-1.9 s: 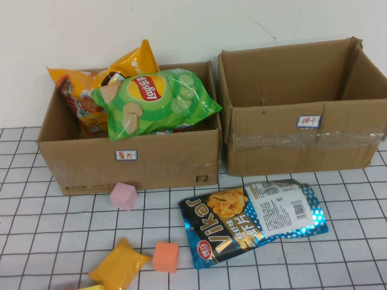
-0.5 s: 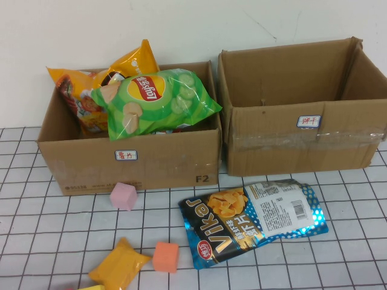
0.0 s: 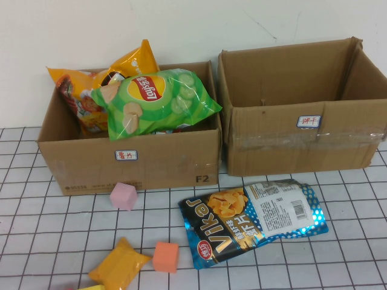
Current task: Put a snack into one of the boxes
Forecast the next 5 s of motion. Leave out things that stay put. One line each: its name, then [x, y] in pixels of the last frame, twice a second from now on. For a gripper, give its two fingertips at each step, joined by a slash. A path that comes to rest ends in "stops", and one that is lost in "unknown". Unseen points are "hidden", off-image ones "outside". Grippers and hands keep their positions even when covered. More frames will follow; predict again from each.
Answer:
small yellow snack packet: [120, 266] [120, 266] [120, 266] [120, 266] [120, 266] [123, 262] [132, 251] [140, 239] [244, 56] [249, 61] hidden
robot's left gripper: outside outside outside outside [85, 267]/[100, 273] [104, 245]/[135, 260] [107, 262]/[134, 276] [132, 241]/[152, 250] [235, 53]/[255, 55] [241, 52]/[264, 53] [225, 55]/[232, 58]

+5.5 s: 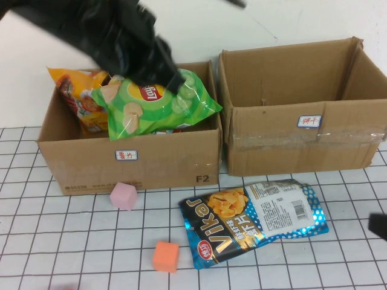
blue Vikar chip bag: [250, 220] [250, 220] [250, 220] [242, 220] [235, 222] [229, 213] [239, 200] [247, 214] [258, 230] [263, 237] [263, 237]
orange foam cube: [166, 257] [166, 257] [166, 257] [166, 257] [163, 258] [152, 256] stops
robot's left gripper: [169, 77]/[169, 77] [131, 181]/[131, 181] [123, 224]/[123, 224] [124, 231]/[124, 231] [127, 236]/[127, 236] [127, 237]/[127, 237] [127, 226]/[127, 226] [125, 218]/[125, 218] [128, 224]/[128, 224] [131, 237]/[131, 237] [131, 241]/[131, 241]
robot's right gripper: [374, 220]/outside [334, 210]/[352, 211] [305, 202]/[320, 202] [293, 216]/[305, 215] [288, 219]/[292, 219] [282, 213]/[283, 213] [288, 183]/[288, 183] [297, 189]/[297, 189] [313, 221]/[313, 221] [328, 235]/[338, 229] [312, 189]/[335, 181]

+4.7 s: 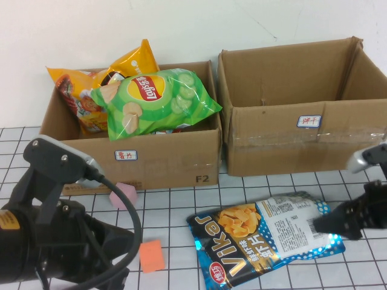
blue Vikar chip bag: [263, 237] [261, 237] [257, 238] [249, 235] [227, 218] [189, 101] [132, 42] [117, 67] [106, 82] [104, 85] [104, 85]
green Lay's chip bag: [155, 103] [155, 103] [155, 103] [155, 103] [155, 103] [155, 103] [155, 103] [156, 104] [157, 110] stops
robot's left gripper: [131, 238]/[131, 238] [131, 242]/[131, 242] [131, 235]/[131, 235] [131, 234]/[131, 234] [128, 229]/[128, 229] [69, 217]/[70, 217] [53, 230]/[53, 230] [53, 232]/[53, 232] [54, 235]/[54, 235] outside outside
robot's right gripper: [318, 227]/[338, 215] [301, 198]/[321, 194] [288, 219]/[305, 214] [287, 219]/[288, 219] [269, 192]/[270, 192] [245, 41]/[246, 41] [178, 15]/[178, 15] [166, 38]/[182, 30] [171, 20]/[186, 3] [273, 35]/[274, 35] [321, 76]/[322, 76]

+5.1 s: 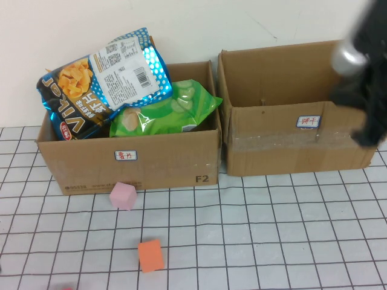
robot's left gripper: outside [6, 267]/[6, 267] [5, 269]/[5, 269] [5, 269]/[5, 269] outside outside stops
robot's right gripper: [336, 94]/[336, 93] outside outside outside outside outside outside outside outside outside outside

